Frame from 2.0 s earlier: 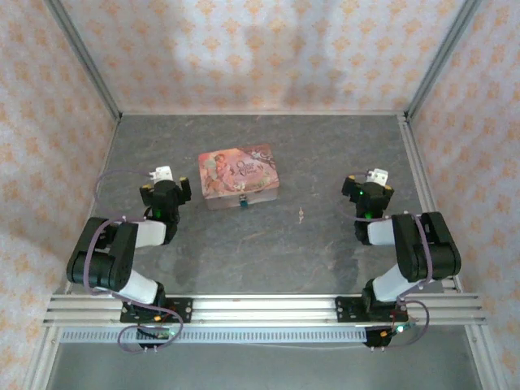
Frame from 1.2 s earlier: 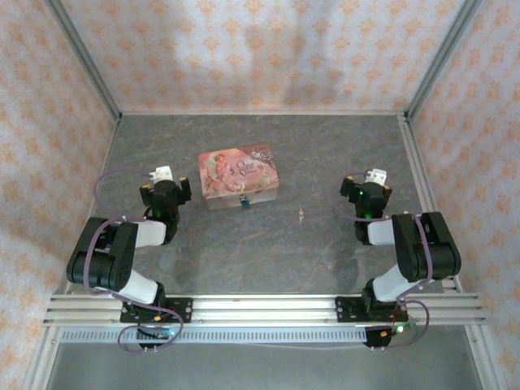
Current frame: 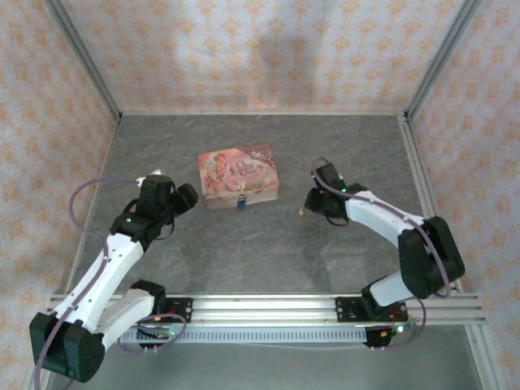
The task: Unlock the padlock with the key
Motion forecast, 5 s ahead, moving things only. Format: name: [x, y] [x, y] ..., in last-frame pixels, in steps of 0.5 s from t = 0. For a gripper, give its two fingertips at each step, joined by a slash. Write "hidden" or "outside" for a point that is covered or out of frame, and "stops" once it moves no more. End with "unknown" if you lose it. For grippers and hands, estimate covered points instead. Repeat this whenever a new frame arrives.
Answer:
small metal key: [301, 214] hidden [301, 214] [299, 197] [298, 180] [292, 162] [283, 163] [282, 163] [283, 163] [278, 161] [274, 158]
robot's left gripper: [172, 203]/[190, 192] [172, 212]/[190, 201] [173, 215]/[190, 203] [173, 215]/[190, 204] [183, 190]/[201, 179] [228, 154]/[242, 147] [263, 157]/[277, 153] [278, 153]/[282, 151] [282, 154]/[286, 153] [278, 154]/[278, 153] [272, 146]/[272, 146]
robot's right gripper: [312, 203]/[323, 206] [300, 211]/[310, 214] [300, 212]/[306, 214] [303, 210]/[303, 210] [300, 180]/[300, 180] [296, 162]/[296, 162] [287, 165]/[287, 165] [286, 166]/[286, 166] [286, 165]/[286, 165] [283, 166]/[294, 159] [296, 149]/[308, 155]

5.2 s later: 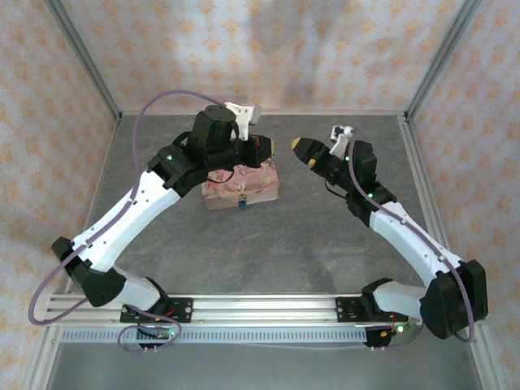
robot's left gripper: [271, 145]/[272, 145] [273, 145]/[274, 145] [276, 141]/[276, 141] [275, 139]/[276, 139] [274, 137]/[274, 137] [273, 137]/[273, 137] [273, 137]/[273, 137] [270, 138]/[270, 138] [269, 138]/[269, 138] [244, 135]/[256, 134] [219, 181]/[241, 177]
robot's right gripper: [295, 142]/[304, 150] [291, 137]/[289, 140] [281, 147]/[278, 147] [279, 148]/[276, 148] [278, 150]/[275, 150] [279, 149]/[274, 149] [274, 151]/[272, 151] [274, 150]/[273, 150] [274, 150]/[274, 150] [280, 156]/[280, 156] [283, 159]/[283, 159]

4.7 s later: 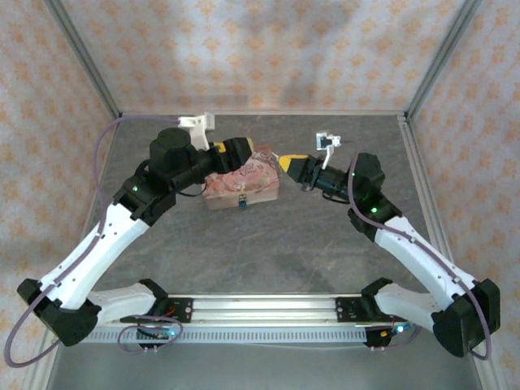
small blue padlock: [243, 203] [244, 203] [244, 203] [244, 203] [246, 203] [252, 200] [251, 197] [245, 196] [239, 195] stops
robot's left gripper: [231, 145]/[250, 142] [214, 200]/[237, 196] [215, 222]/[240, 220] [227, 211]/[252, 213] [238, 204]/[261, 208] [247, 202]/[266, 207] [249, 198]/[263, 202] [242, 199]/[258, 201] [236, 197]/[251, 198] [238, 199]/[249, 200] [244, 200]/[253, 201]
robot's right gripper: [282, 159]/[282, 159] [278, 153]/[278, 153] [260, 127]/[260, 127] [249, 125]/[249, 125] [249, 136]/[249, 136] [247, 136]/[247, 136] stops

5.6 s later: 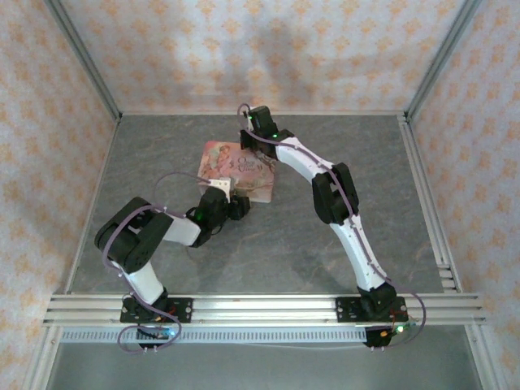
pink illustrated box: [236, 171] [237, 173] [239, 174] [240, 175] [240, 175] [240, 176] [243, 175] [245, 174] [248, 173] [251, 173] [252, 173]
small blue padlock: [235, 195] [236, 196] [236, 197] [236, 197] [236, 198] [238, 200] [242, 201] [246, 202] [250, 202] [254, 201] [254, 199]
small metal key: hidden hidden hidden hidden hidden hidden hidden [266, 148] [272, 162] [282, 186] [268, 200]
robot's left gripper: [234, 198]/[247, 198] [238, 200]/[245, 201] [240, 201]/[245, 202] [241, 202]/[246, 203] [239, 203]/[247, 203] [239, 203]/[244, 203] [245, 202]/[247, 203] [247, 202]/[248, 202] [247, 201]/[247, 201] [251, 198]/[252, 198] [252, 196]/[252, 196]
robot's right gripper: [244, 137]/[244, 137] [244, 138]/[244, 138] [245, 138]/[245, 138] [246, 139]/[246, 139] [246, 140]/[246, 140] [246, 140]/[246, 140] [246, 139]/[246, 139] [258, 143]/[258, 143] [280, 158]/[280, 158] [286, 189]/[286, 189] [273, 203]/[273, 203]

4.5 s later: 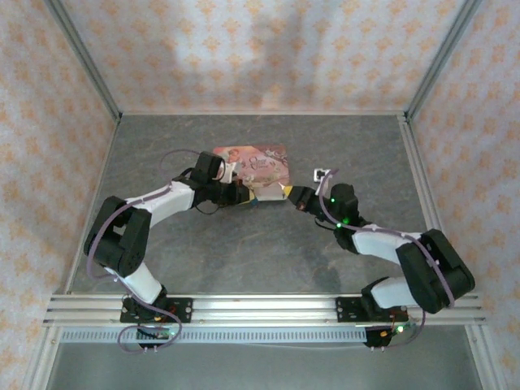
small blue padlock: [254, 201] [254, 199] [255, 195] [256, 193] [256, 191] [256, 191] [256, 190] [255, 189] [255, 188] stops
small metal key: [282, 186] [268, 200] [265, 202] [262, 200] [260, 199] [260, 197] [260, 195] [260, 194] [259, 193] stops
robot's left gripper: [251, 198]/[252, 198] [252, 196]/[252, 196] [252, 193]/[252, 193] [253, 190]/[253, 190] [253, 189]/[253, 188] [253, 188]/[253, 188] stops
robot's right gripper: [286, 189]/[286, 189] [272, 203]/[272, 203] [269, 205]/[269, 205] [265, 204]/[265, 204] [265, 203]/[265, 203] [265, 201]/[265, 201] [264, 200]/[264, 200] [265, 199]/[265, 199] [264, 197]/[264, 197] stops

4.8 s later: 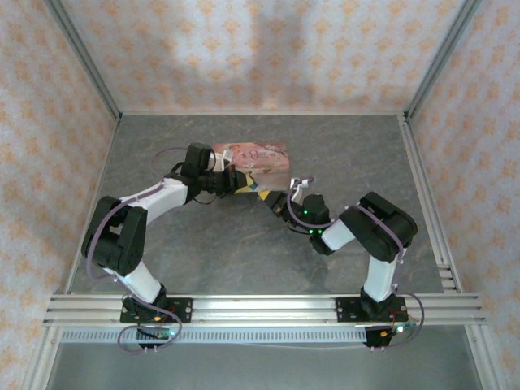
pink illustrated box: [251, 167] [251, 167] [250, 166] [250, 166] [250, 165] [252, 167] [255, 171] [256, 175] [257, 176] stops
small blue padlock: [253, 186] [253, 185] [253, 183] [253, 182] [253, 181] [255, 187] [257, 194] [256, 203] [258, 203] stops
small metal key: [257, 191] [256, 189] [256, 188] [255, 186] [256, 186] [260, 190] [263, 198] [262, 206] stops
robot's left gripper: [251, 184]/[251, 184] [251, 184]/[251, 184] [250, 183]/[250, 182] [250, 183]/[251, 182] [250, 180]/[250, 180] [251, 182]/[251, 182] [254, 190]/[254, 190] [253, 201]/[253, 201] [254, 205]/[254, 205] [257, 200]/[258, 200] [258, 201]/[258, 201]
robot's right gripper: [262, 194]/[262, 194] [262, 193]/[262, 193] [260, 189]/[260, 189] [260, 188]/[260, 188] [258, 184]/[258, 184] [260, 187]/[260, 187] [271, 198]/[273, 202] [272, 205]/[278, 206] [268, 213]/[278, 210] [264, 216]/[274, 211] [259, 210]/[269, 205]

